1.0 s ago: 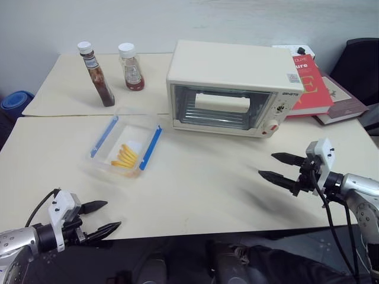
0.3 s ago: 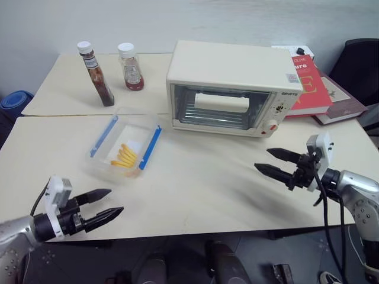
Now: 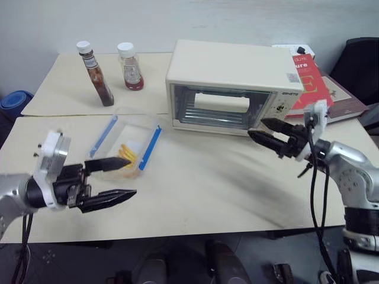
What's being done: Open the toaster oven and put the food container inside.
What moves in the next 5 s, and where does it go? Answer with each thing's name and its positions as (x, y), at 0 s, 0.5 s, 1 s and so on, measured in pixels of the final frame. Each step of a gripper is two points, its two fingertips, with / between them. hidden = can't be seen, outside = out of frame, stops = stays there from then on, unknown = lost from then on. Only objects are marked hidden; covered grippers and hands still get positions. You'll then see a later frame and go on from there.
glass toaster oven door: (219, 109) (217, 108) (218, 117) (220, 125) (221, 139) (218, 151) (217, 153) (218, 153) (219, 153) stops
clear food container with blue clips: (126, 146) (124, 146) (124, 146) (124, 146) (129, 144) (130, 143) (130, 143) (131, 142) (131, 141) (140, 136) (147, 130)
left gripper: (131, 162)/(137, 191) (152, 122)/(158, 153) (158, 105)/(168, 132) (181, 85)/(182, 89) (189, 122)/(190, 125) (194, 144)/(195, 147) (169, 145)/(170, 148) (134, 150)/(134, 154) (98, 155)/(99, 161) (104, 155)/(103, 162) (109, 152)/(107, 159)
right gripper: (261, 120)/(248, 132) (242, 106)/(230, 118) (238, 121)/(222, 137) (237, 137)/(221, 153) (254, 162)/(240, 182) (271, 149)/(259, 176) (259, 135)/(253, 166) (240, 133)/(238, 164) (220, 131)/(222, 161) (222, 131)/(223, 161) (225, 131)/(225, 161)

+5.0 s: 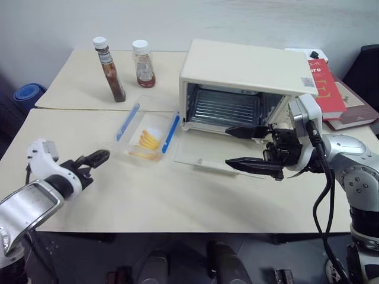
clear food container with blue clips: (147, 130) (147, 131) (148, 130) (141, 121) (143, 141) (192, 130) (213, 134) (216, 138) (217, 137) (220, 137) (225, 115)
left gripper: (109, 152)/(107, 159) (134, 137)/(127, 147) (143, 136)/(137, 148) (119, 128)/(118, 137) (114, 140)/(115, 143) (160, 128)/(160, 130) (179, 128)/(179, 131) (184, 118)/(177, 118) (182, 115)/(178, 120) (188, 160)/(187, 162) (207, 131)/(207, 134)
right gripper: (225, 131)/(225, 161) (225, 131)/(225, 161) (227, 132)/(225, 162) (235, 130)/(231, 158) (257, 131)/(252, 157) (267, 139)/(259, 166) (267, 147)/(255, 172) (272, 147)/(259, 171) (264, 152)/(254, 171) (237, 166)/(234, 171) (233, 138)/(233, 141)

